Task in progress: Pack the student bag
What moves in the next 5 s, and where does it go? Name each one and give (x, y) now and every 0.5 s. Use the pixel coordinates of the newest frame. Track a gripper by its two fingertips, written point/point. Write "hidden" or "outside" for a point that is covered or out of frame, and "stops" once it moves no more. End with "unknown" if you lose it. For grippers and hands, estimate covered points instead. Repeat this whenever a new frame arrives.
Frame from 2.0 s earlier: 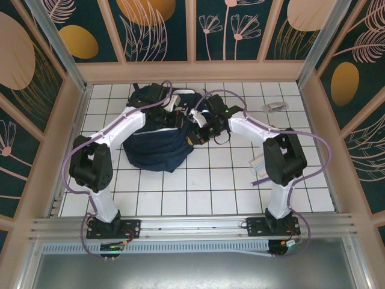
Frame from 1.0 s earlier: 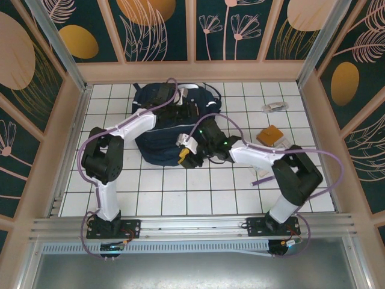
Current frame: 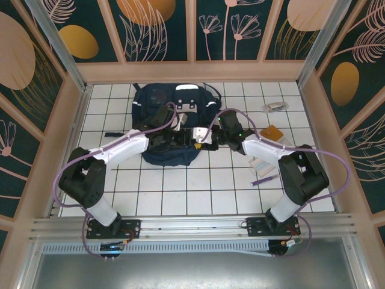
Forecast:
navy blue backpack: (173, 123) (173, 123) (173, 123) (172, 123) (170, 123) (168, 123) (166, 123) (163, 123) (164, 121) (164, 120) (167, 121)
left gripper: (192, 135)/(192, 141) (191, 137)/(191, 143) (190, 140)/(191, 145) (189, 141)/(191, 146) (187, 142)/(188, 147) (184, 143)/(185, 147) (182, 142)/(183, 146) (181, 134)/(183, 138) (177, 135)/(179, 138) (174, 141)/(174, 145) (171, 144)/(171, 148)
right gripper: (196, 144)/(196, 148) (195, 138)/(196, 142) (195, 133)/(196, 137) (196, 131)/(197, 134) (191, 128)/(192, 131) (186, 124)/(188, 127) (182, 120)/(183, 123) (177, 112)/(179, 115) (176, 107)/(177, 110) (177, 104)/(179, 107) (184, 104)/(186, 107)

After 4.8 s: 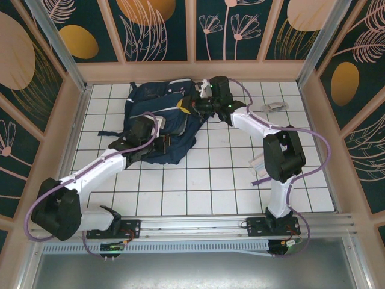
navy blue backpack: (164, 120) (173, 121) (180, 122) (182, 123) (183, 123) (185, 122) (187, 120) (189, 120) stops
left gripper: (170, 141)/(170, 146) (173, 147)/(172, 151) (180, 150)/(179, 154) (189, 149)/(188, 154) (192, 146)/(190, 152) (194, 145)/(192, 150) (177, 142)/(176, 146) (161, 137)/(160, 141) (156, 129)/(158, 138) (171, 113)/(185, 139) (182, 116)/(188, 129)
right gripper: (177, 104)/(179, 107) (195, 104)/(196, 107) (206, 113)/(210, 119) (205, 126)/(214, 139) (198, 129)/(207, 142) (194, 132)/(199, 139) (199, 128)/(201, 131) (203, 117)/(204, 119) (201, 111)/(203, 114) (200, 111)/(202, 114) (233, 123)/(239, 132)

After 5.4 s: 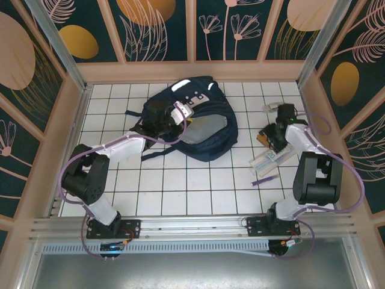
navy blue backpack: (192, 118) (192, 118) (193, 118) (196, 118) (199, 118) (201, 117) (200, 116) (199, 118) (199, 120) (184, 120) (185, 120)
orange wallet: (270, 136) (270, 136) (259, 131) (241, 121) (223, 112) (199, 110) hidden hidden hidden hidden hidden
left gripper: (191, 119)/(191, 121) (187, 117)/(188, 120) (185, 113)/(186, 116) (186, 107)/(186, 110) (186, 101)/(186, 105) (187, 98)/(187, 102) (191, 92)/(191, 96) (187, 97)/(187, 101) (182, 102)/(182, 106) (170, 111)/(170, 115) (167, 98)/(180, 114)
right gripper: (260, 134)/(269, 147) (268, 134)/(275, 145) (261, 129)/(265, 138) (245, 121)/(248, 128) (229, 113)/(230, 118) (203, 111)/(205, 116) (191, 107)/(192, 113) (208, 110)/(212, 120) (225, 113)/(231, 126) (264, 133)/(271, 148) (258, 141)/(265, 154)

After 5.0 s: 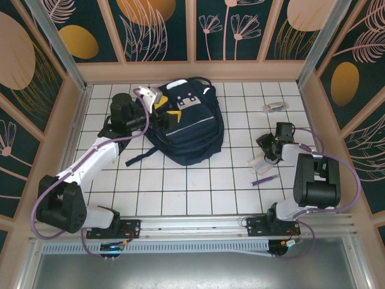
navy blue backpack: (185, 120) (180, 120) (179, 120) (179, 120) (179, 120) (180, 120) (180, 120) (177, 117) (183, 118) (190, 120) (192, 120)
translucent pencil case with label: (271, 157) (254, 154) (251, 153) (251, 151) (251, 149) (256, 138) (264, 117) (260, 113) (236, 112) (206, 112) hidden
left gripper: (167, 98)/(180, 114) (215, 125)/(223, 138) (240, 145)/(243, 155) (246, 148)/(245, 156) (249, 146)/(246, 154) (240, 135)/(236, 145) (219, 120)/(212, 130) (205, 127)/(202, 132) (204, 116)/(202, 119) (207, 100)/(205, 103) (206, 93)/(205, 96)
right gripper: (258, 141)/(265, 154) (247, 129)/(254, 145) (265, 141)/(270, 156) (265, 144)/(269, 158) (259, 144)/(263, 156) (261, 136)/(264, 142) (269, 115)/(271, 120) (264, 111)/(267, 116) (240, 110)/(242, 115) (211, 109)/(213, 114) (199, 107)/(201, 112)

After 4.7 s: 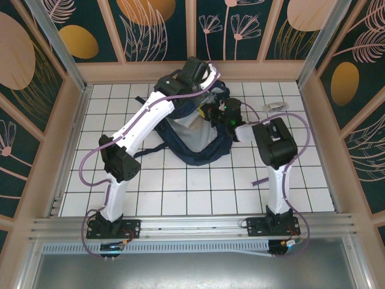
navy blue backpack: (192, 120) (192, 119) (194, 121) (194, 121) (196, 118) (200, 117) (204, 119) (205, 119) (207, 120) (206, 122) (205, 123)
translucent pencil case with label: (194, 111) hidden hidden (189, 112) (186, 110) hidden hidden hidden hidden hidden hidden
left gripper: (208, 93)/(206, 96) (206, 92)/(204, 95) (207, 92)/(205, 95) (207, 92)/(205, 95) (208, 91)/(206, 94) (209, 91)/(207, 94) (213, 95)/(211, 98) (213, 95)/(212, 98) (211, 102)/(209, 105) (202, 102)/(199, 108) (194, 102)/(188, 112)
right gripper: (199, 109)/(202, 114) (199, 105)/(201, 111) (199, 108)/(201, 115) (194, 110)/(196, 118) (193, 110)/(195, 116) (202, 105)/(203, 113) (208, 105)/(209, 114) (213, 103)/(212, 116) (228, 103)/(227, 120) (241, 105)/(242, 116) (236, 115)/(238, 120)

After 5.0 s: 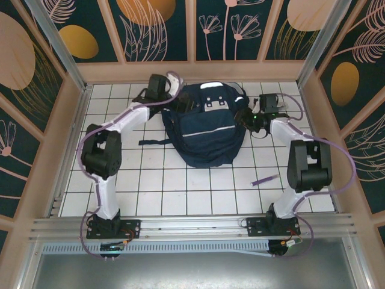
navy blue backpack: (205, 123) (201, 122) (194, 124) (194, 124) (195, 125) (192, 125) (190, 125) stops
left gripper: (194, 102)/(188, 112) (180, 134)/(176, 141) (193, 158)/(189, 163) (186, 148)/(183, 153) (180, 138)/(177, 143) (177, 143)/(175, 148) (175, 149)/(172, 153) stops
right gripper: (236, 115)/(238, 120) (232, 114)/(233, 119) (215, 97)/(217, 101) (219, 113)/(221, 118) (223, 128)/(225, 134) (222, 125)/(221, 133) (222, 123)/(217, 132) (218, 130)/(214, 138) (213, 139)/(212, 145) (209, 149)/(210, 152) (230, 141)/(232, 145)

